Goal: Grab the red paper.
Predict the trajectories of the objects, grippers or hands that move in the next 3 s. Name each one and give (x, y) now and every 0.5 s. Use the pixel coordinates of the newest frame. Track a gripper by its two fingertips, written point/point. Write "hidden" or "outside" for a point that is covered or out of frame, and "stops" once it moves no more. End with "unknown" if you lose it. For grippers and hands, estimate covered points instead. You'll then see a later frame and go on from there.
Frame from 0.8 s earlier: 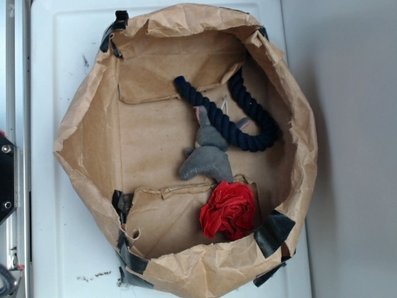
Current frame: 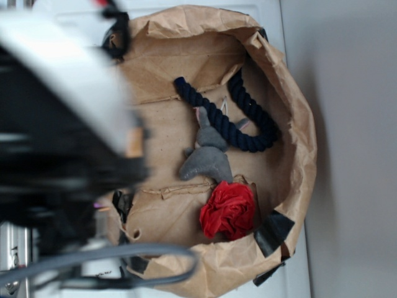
crumpled red paper: (228, 210) (228, 210) (228, 210) (228, 210) (229, 208) (256, 214) (283, 213)
black robot gripper: (104, 149)/(103, 210) (186, 165)/(181, 221) (234, 176)/(228, 229) (233, 182)/(226, 231) (231, 190)/(224, 223) (256, 201)/(251, 219) (282, 198)/(279, 214)

